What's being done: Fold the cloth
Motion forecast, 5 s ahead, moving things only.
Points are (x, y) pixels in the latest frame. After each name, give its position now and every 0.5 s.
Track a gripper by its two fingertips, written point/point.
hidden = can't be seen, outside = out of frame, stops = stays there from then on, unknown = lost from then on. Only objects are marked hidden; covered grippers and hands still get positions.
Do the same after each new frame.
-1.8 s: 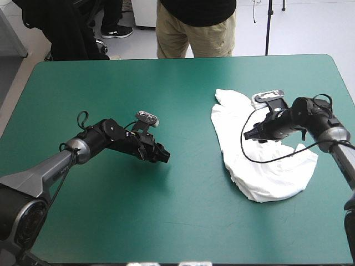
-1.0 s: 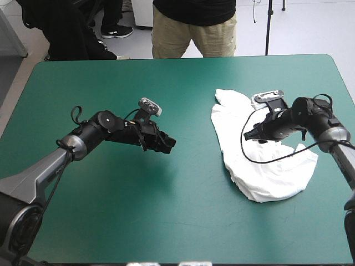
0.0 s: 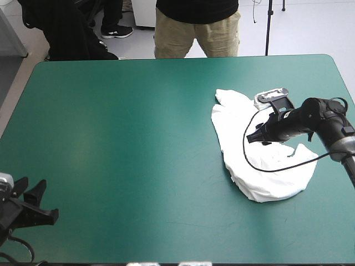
white T-shirt: (260, 149) (260, 149) (259, 149) (246, 148) (198, 164) (167, 181) (163, 184) stops
left gripper: (44, 181)/(26, 178) (59, 187)/(42, 184) (71, 191)/(56, 188) (73, 192)/(58, 188) (73, 189)/(57, 186) (71, 188)/(55, 185) (74, 186)/(58, 183) (79, 183)/(64, 180) (83, 180)/(69, 177) (84, 180)/(70, 177) (90, 171)/(77, 169)
right gripper: (264, 144)/(257, 127) (262, 146)/(256, 136) (256, 146)/(252, 142) (232, 141)/(229, 139) (180, 166)/(178, 164) (153, 180)/(151, 178) (165, 167)/(170, 162) (187, 155)/(197, 155) (204, 147)/(216, 154) (203, 156)/(211, 159) (204, 161)/(209, 161)

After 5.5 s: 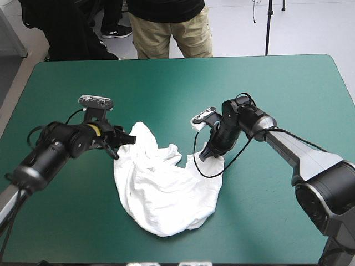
white T-shirt: (165, 185) (165, 185) (165, 184) (167, 176) (169, 168) (182, 118) (191, 124) (199, 131) (180, 153) (178, 157) (177, 157)
left gripper: (122, 129)/(111, 127) (142, 119)/(131, 119) (142, 127)/(134, 127) (136, 119)/(131, 119) (130, 111)/(127, 111) (111, 57)/(108, 55) outside outside (112, 65)/(109, 65) (126, 72)/(117, 74) (139, 83)/(125, 87)
right gripper: (215, 156)/(217, 156) (216, 157)/(219, 157) (216, 156)/(219, 156) (218, 143)/(221, 142) (221, 129)/(223, 128) (249, 90)/(252, 88) outside outside (261, 114)/(263, 112) (260, 108)/(258, 100) (262, 103)/(256, 91)

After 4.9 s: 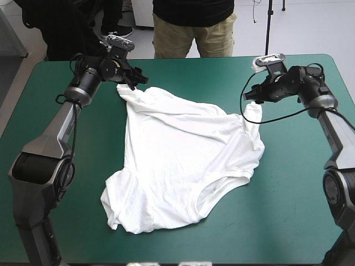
white T-shirt: (177, 157) (177, 157) (177, 157) (177, 157) (177, 157) (177, 157) (177, 154) (177, 147) (177, 141) (177, 149) (176, 157)
left gripper: (139, 78)/(125, 82) (136, 119)/(125, 115) (109, 184)/(97, 183) (119, 213)/(106, 216) (118, 213)/(110, 214) (114, 213)/(110, 213) (114, 202)/(111, 201) (115, 182)/(111, 181) (115, 162)/(112, 161) (104, 130)/(100, 129) (92, 97)/(88, 96)
right gripper: (259, 103)/(254, 89) (277, 108)/(274, 98) (278, 142)/(272, 132) (275, 144)/(269, 135) (275, 149)/(270, 139) (271, 149)/(265, 135) (265, 140)/(260, 127) (262, 129)/(258, 121) (258, 118)/(257, 115) (265, 104)/(264, 100) (272, 89)/(271, 85)

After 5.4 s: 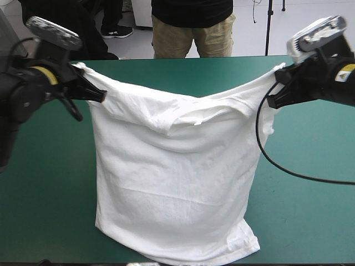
white T-shirt: (176, 164) (176, 158) (177, 153) (177, 151) (177, 151) (177, 151) (177, 151) (177, 151) (177, 151) (177, 151) (174, 142)
left gripper: (82, 70)/(78, 69) (102, 76)/(99, 75) (119, 80)/(115, 81) (121, 79)/(113, 83) (113, 80)/(102, 83) (92, 118)/(81, 119) (96, 146)/(85, 146) (106, 171)/(96, 171) (110, 188)/(103, 188) (105, 188)/(103, 188) (100, 169)/(97, 168)
right gripper: (277, 76)/(277, 73) (260, 76)/(259, 72) (245, 75)/(243, 72) (246, 76)/(240, 68) (254, 73)/(248, 60) (269, 102)/(262, 84) (273, 130)/(265, 112) (273, 159)/(265, 141) (267, 189)/(259, 173) (252, 212)/(246, 202) (247, 194)/(244, 192)

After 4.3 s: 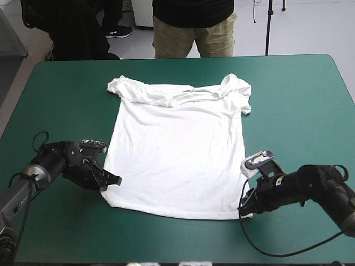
white T-shirt: (177, 151) (177, 151) (169, 128) (160, 105) (161, 88) (169, 113) (169, 77) (171, 48) (175, 64) (176, 99) (176, 129)
left gripper: (105, 188)/(103, 188) (105, 188)/(103, 188) (92, 135)/(88, 134) (78, 82)/(74, 80) (23, 13)/(19, 12) (55, 4)/(51, 2) outside outside (104, 51)/(101, 50) (101, 122)/(98, 122) (98, 179)/(95, 179)
right gripper: (256, 211)/(248, 194) (246, 215)/(243, 213) (250, 158)/(248, 155) (255, 99)/(254, 95) (313, 17)/(315, 14) (290, 13)/(292, 10) outside outside (259, 52)/(258, 49) (263, 127)/(262, 125) (266, 185)/(263, 183)

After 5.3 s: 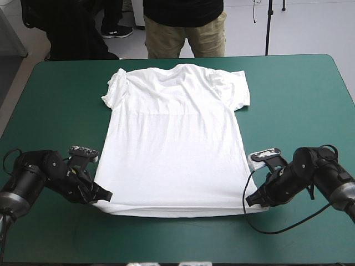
left gripper: (96, 202)/(93, 202) (102, 210)/(99, 210) (107, 173)/(98, 181) (110, 145)/(100, 150) (113, 121)/(102, 123) (114, 122)/(106, 123) (115, 122)/(110, 123) (116, 122)/(113, 122) (116, 122)/(113, 122) (113, 114)/(109, 114) (106, 98)/(103, 98)
right gripper: (266, 206)/(263, 204) (266, 208)/(263, 206) (270, 197)/(263, 181) (262, 179)/(255, 163) (254, 160)/(248, 145) (248, 144)/(242, 130) (242, 127)/(236, 115) (237, 121)/(230, 115) (233, 122)/(228, 121) (233, 109)/(230, 108) (238, 87)/(235, 85)

